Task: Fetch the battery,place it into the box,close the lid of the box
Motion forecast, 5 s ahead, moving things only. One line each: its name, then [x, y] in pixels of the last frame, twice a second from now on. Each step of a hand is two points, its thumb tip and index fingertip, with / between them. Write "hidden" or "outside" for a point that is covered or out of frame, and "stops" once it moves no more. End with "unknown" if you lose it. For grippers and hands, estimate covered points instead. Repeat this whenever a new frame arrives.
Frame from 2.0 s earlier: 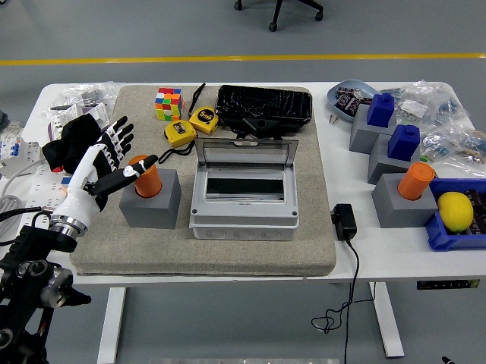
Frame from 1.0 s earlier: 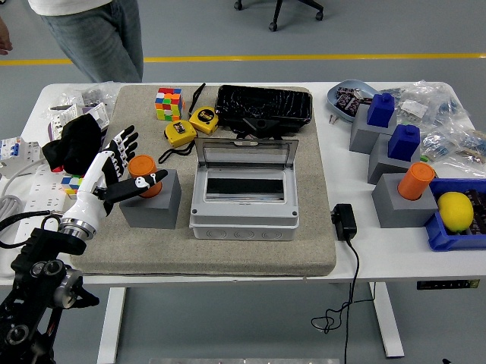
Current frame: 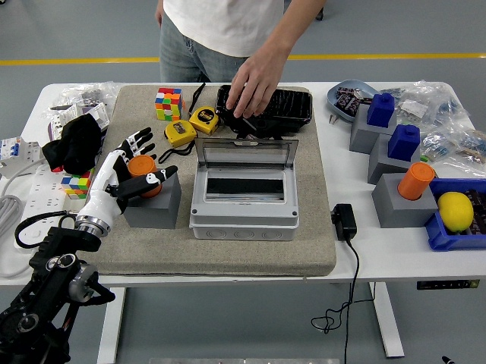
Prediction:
orange cylindrical battery: [145, 177] [149, 177] [152, 177] [154, 178] [151, 178] [148, 170] [165, 148] [217, 160] [259, 186] [274, 191] [254, 175]
left robot hand: [176, 168]/[150, 130] [181, 167]/[160, 135] [186, 169]/[167, 148] [190, 170]/[169, 159] [190, 168]/[165, 161] [190, 158]/[163, 153] [213, 146]/[178, 140] [271, 173]/[230, 161] [312, 210]/[274, 192] [323, 217]/[289, 197] [299, 193]/[268, 178]
human hand on the left: [162, 23]/[161, 28] [172, 32]/[172, 38] [173, 38]/[172, 45] [171, 40]/[171, 47] stops
human hand on the right: [234, 95]/[229, 108] [236, 132]/[229, 148] [236, 140]/[228, 157] stops

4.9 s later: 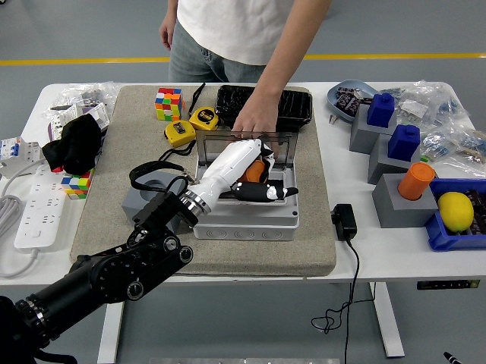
orange cylindrical battery: [252, 174] [264, 181] [260, 180] [259, 186] [248, 189] [230, 188] [227, 193] stops
transparent hinged box lid: [246, 149] [246, 148] [246, 148] [246, 148] [246, 150] [248, 153] [248, 153] [248, 153] [248, 154] [248, 156] [248, 162]
left robot hand: [297, 190]/[265, 176] [310, 205]/[279, 184] [308, 202]/[275, 182] [312, 200]/[287, 179] [315, 204]/[303, 175] [327, 199]/[322, 175] [338, 148]/[345, 141] [311, 127]/[298, 99] [290, 160]/[276, 121] [290, 180]/[276, 137] [293, 196]/[280, 152]

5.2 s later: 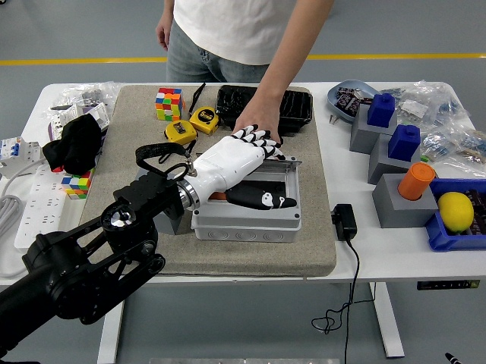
transparent hinged box lid: [248, 165] [248, 183] stops
left robot hand: [295, 202]/[283, 158] [302, 237]/[294, 192] [249, 130]/[244, 109] [80, 82]/[105, 81] [62, 102]/[89, 99] [84, 114]/[107, 111] [91, 117]/[116, 117] [92, 116]/[117, 116] [93, 116]/[119, 116] stops
right robot hand: [446, 354]/[470, 362] [447, 354]/[471, 362] [444, 356]/[469, 362] [453, 356]/[475, 362] [461, 359]/[482, 362] [462, 345]/[483, 362] [467, 347]/[484, 362] [475, 356]/[484, 362] outside outside [484, 357]/[484, 362]
human hand on the left: [167, 42]/[166, 50] [159, 33]/[158, 39] outside outside outside outside outside outside outside outside outside
human hand on the right: [237, 141]/[229, 158] [238, 143]/[229, 158] [220, 121]/[227, 132] [73, 55]/[74, 68] outside outside outside outside outside outside outside

